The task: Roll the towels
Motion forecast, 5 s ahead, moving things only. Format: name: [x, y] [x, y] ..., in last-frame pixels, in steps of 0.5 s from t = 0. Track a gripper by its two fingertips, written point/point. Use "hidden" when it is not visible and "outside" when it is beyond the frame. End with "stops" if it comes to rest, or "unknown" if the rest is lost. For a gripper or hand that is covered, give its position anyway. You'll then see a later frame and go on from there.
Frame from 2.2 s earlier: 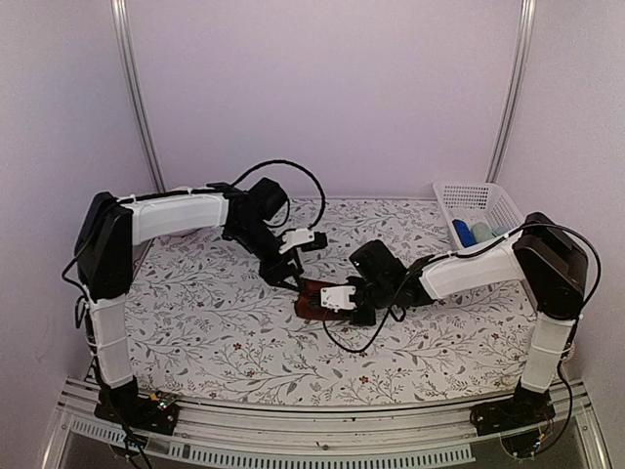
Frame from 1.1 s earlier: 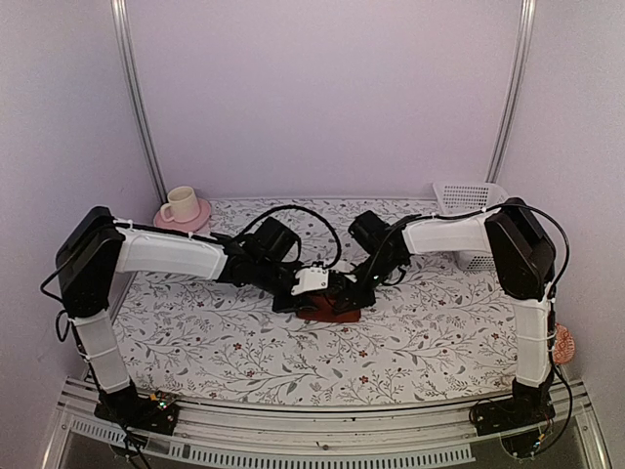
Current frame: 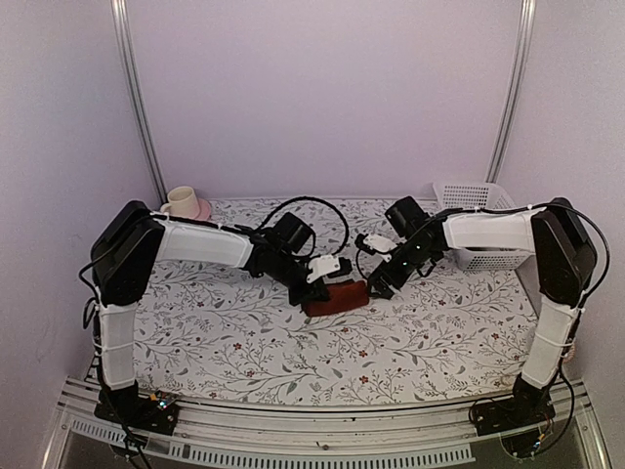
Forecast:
dark red towel: [335, 298] [334, 291] [338, 288] [343, 287] [341, 288] [336, 290] [333, 290] [346, 259] [369, 226] [440, 197] [469, 197]
robot's left gripper: [325, 295]/[325, 299] [325, 288]/[325, 289] [332, 289]/[333, 289] [337, 293]/[337, 293] [335, 295]/[336, 295] [331, 298]/[331, 298] [328, 299]/[328, 299] [313, 288]/[320, 286] [275, 233]/[292, 232] [253, 236]/[269, 241] [239, 246]/[255, 253]
robot's right gripper: [369, 293]/[389, 271] [387, 273]/[416, 259] [383, 272]/[411, 278] [359, 287]/[382, 302] [340, 282]/[357, 298] [333, 284]/[346, 296] [331, 288]/[338, 294] [329, 283]/[333, 286] [367, 211]/[372, 214] [465, 160]/[471, 162] [472, 206]/[478, 207]

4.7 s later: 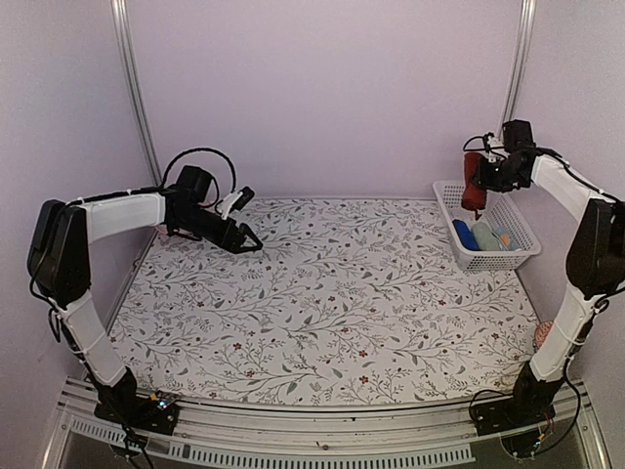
dark red towel: [474, 183] [465, 209] [450, 222] [433, 221] [434, 211] [430, 211] [427, 219] [429, 228] [432, 233] stops
white plastic basket: [484, 226] [484, 226] [476, 227] [461, 229] [447, 230] stops
dark blue rolled towel: [466, 236] [466, 236] hidden hidden [414, 237] stops
pale green rolled towel: [485, 237] [485, 237] [476, 239] [459, 241] [447, 244] [444, 245] [445, 246] [447, 246] stops
light blue and orange rolled towel: [505, 239] [505, 239] [496, 241] [480, 244] [469, 247] stops
robot's left gripper: [245, 239]/[261, 246] [240, 250]/[256, 256] stops
robot's right gripper: [471, 179]/[478, 181] [464, 212]/[471, 212] [448, 221]/[454, 221] [420, 222]/[425, 223] [416, 213]/[421, 215] [428, 203]/[430, 207] [425, 208]/[426, 213] [427, 230]/[429, 235] [431, 232]/[438, 240] [429, 232]/[441, 240] [432, 232]/[448, 238]

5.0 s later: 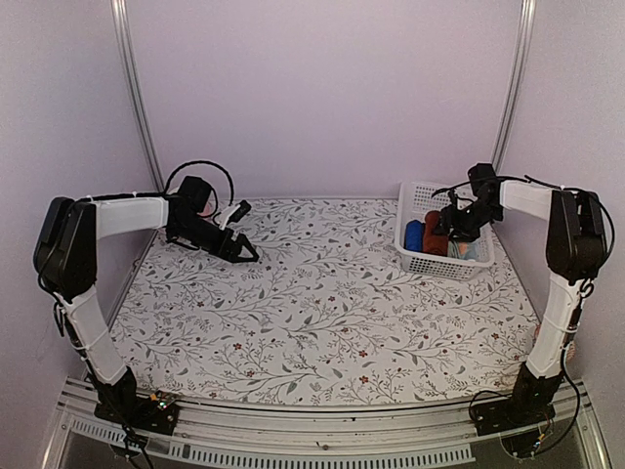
robot's left gripper: [240, 253]/[257, 258] [240, 253]/[257, 258] [239, 253]/[257, 258] [239, 253]/[256, 259] [237, 253]/[255, 258] [235, 248]/[254, 255] [235, 247]/[254, 255] [235, 247]/[254, 255] [235, 241]/[254, 249] stops
robot's right gripper: [432, 232]/[447, 238] [437, 224]/[453, 228] [429, 226]/[439, 228] [421, 228]/[430, 231] [415, 233]/[423, 235] [414, 230]/[424, 232] [419, 228]/[429, 230] [418, 235]/[428, 237] [420, 230]/[431, 232] [425, 227]/[436, 229] [427, 229]/[441, 230]

